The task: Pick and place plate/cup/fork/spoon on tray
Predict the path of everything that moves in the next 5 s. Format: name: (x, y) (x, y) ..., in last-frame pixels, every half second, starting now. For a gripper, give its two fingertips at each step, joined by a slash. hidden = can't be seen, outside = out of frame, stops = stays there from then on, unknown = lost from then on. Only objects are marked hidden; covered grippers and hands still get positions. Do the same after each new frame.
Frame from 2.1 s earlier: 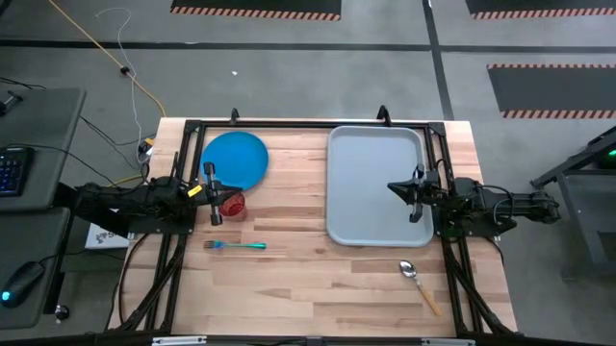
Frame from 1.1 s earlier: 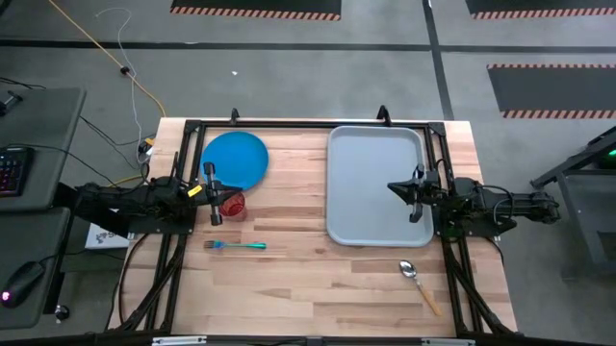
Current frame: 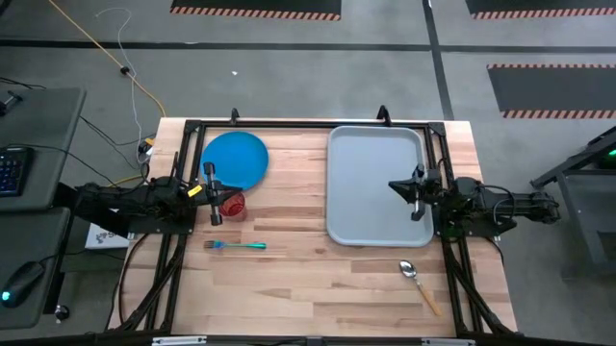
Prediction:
spoon with wooden handle: (420, 286) (420, 286) (420, 286) (420, 286) (420, 286) (420, 286) (415, 281) (373, 253) (332, 209) (321, 199) (321, 195)
robot's left gripper: (243, 190)/(243, 190) (243, 190)/(243, 190) (243, 190)/(243, 190) (243, 190)/(243, 190) (243, 190)/(243, 190) (243, 190)/(243, 190) (243, 190)/(243, 190) (243, 190)/(243, 190) (243, 189)/(243, 189) (241, 196)/(241, 197) (243, 170)/(243, 170)
robot's right gripper: (389, 183)/(389, 183) (408, 155)/(407, 154) (395, 250)/(398, 245) (422, 286)/(431, 281) (416, 288)/(425, 284) (418, 286)/(424, 283) (417, 284)/(417, 284) (365, 251)/(366, 251) (328, 206)/(328, 205) (319, 200)/(319, 200) (320, 194)/(320, 194)

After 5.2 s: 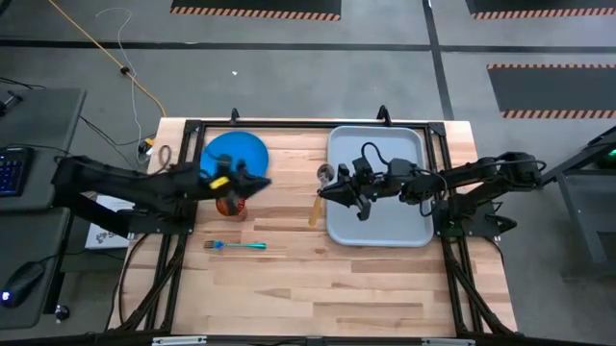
spoon with wooden handle: (321, 193) (322, 189) (322, 183) (321, 178) (320, 175) (300, 146) (288, 127) (291, 124) (295, 127) (309, 141) (325, 156)
robot's left gripper: (274, 182)/(274, 182) (310, 199)/(308, 203) (315, 203)/(312, 209) (320, 200)/(318, 205) (319, 204)/(319, 205) (302, 173)/(302, 174) (297, 149)/(297, 150) (303, 148)/(303, 149) (305, 150)/(306, 151) (322, 169)/(322, 169) (340, 185)/(340, 186)
robot's right gripper: (320, 193)/(320, 193) (322, 193)/(322, 193) (321, 180)/(321, 180) (319, 182)/(319, 182) (318, 182)/(317, 180) (340, 177)/(339, 171) (353, 168)/(354, 162) (352, 169)/(353, 163) (352, 169)/(353, 163) (340, 163)/(341, 157) (324, 174)/(325, 168)

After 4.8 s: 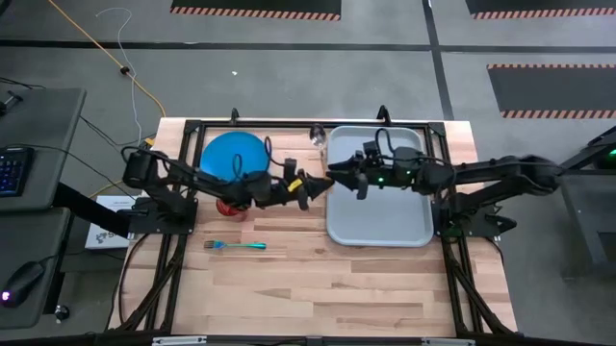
spoon with wooden handle: (322, 154) (327, 158) (329, 156) (372, 147) (373, 165) (378, 170) (378, 166) stops
robot's left gripper: (335, 181)/(335, 182) (339, 182)/(339, 182) (340, 187)/(341, 189) (315, 156)/(315, 161) (305, 163)/(302, 169) (305, 170)/(303, 175) (306, 168)/(303, 173) (306, 168)/(303, 173) (306, 168)/(303, 173) (306, 168)/(303, 173) (306, 163)/(304, 168)
robot's right gripper: (327, 172)/(327, 167) (324, 175)/(325, 171) (328, 169)/(328, 169) (380, 160)/(380, 159) (382, 170)/(382, 170) (388, 176)/(388, 176) (386, 170)/(387, 168) (385, 167)/(387, 164) (385, 164)/(388, 159) (374, 160)/(376, 158) (382, 169)/(382, 169)

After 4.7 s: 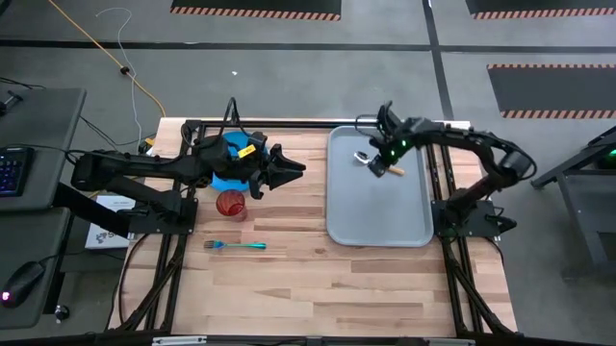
robot's right gripper: (374, 169)/(375, 168) (383, 165)/(383, 165) (377, 172)/(377, 172) (388, 166)/(388, 166) (386, 152)/(386, 152) (379, 166)/(379, 166) (378, 162)/(378, 162) (379, 159)/(379, 159) (377, 153)/(377, 153) (370, 166)/(370, 166) (363, 164)/(363, 164)

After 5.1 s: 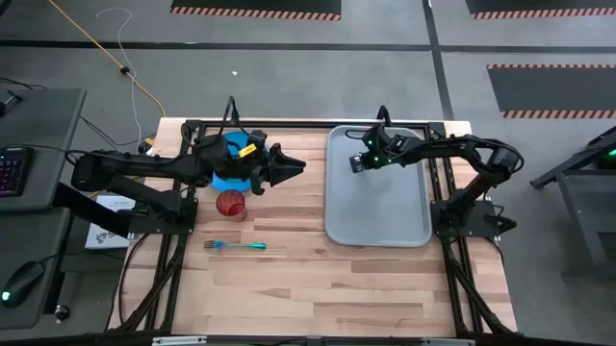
robot's left gripper: (306, 165)/(304, 169) (306, 164)/(304, 168) (306, 164)/(303, 168) (306, 161)/(304, 165) (305, 157)/(303, 161) (305, 156)/(303, 159) (300, 148)/(298, 152) (256, 116)/(259, 120) (244, 116)/(246, 120) (245, 124)/(245, 127) (244, 123)/(244, 126)
robot's right gripper: (361, 163)/(361, 163) (356, 161)/(356, 161) (377, 170)/(377, 170) (391, 171)/(391, 171) (388, 174)/(388, 174) (394, 169)/(394, 169) (396, 164)/(396, 164) (336, 136)/(336, 136) (276, 155)/(284, 155) (254, 166)/(265, 168) (252, 153)/(263, 153)

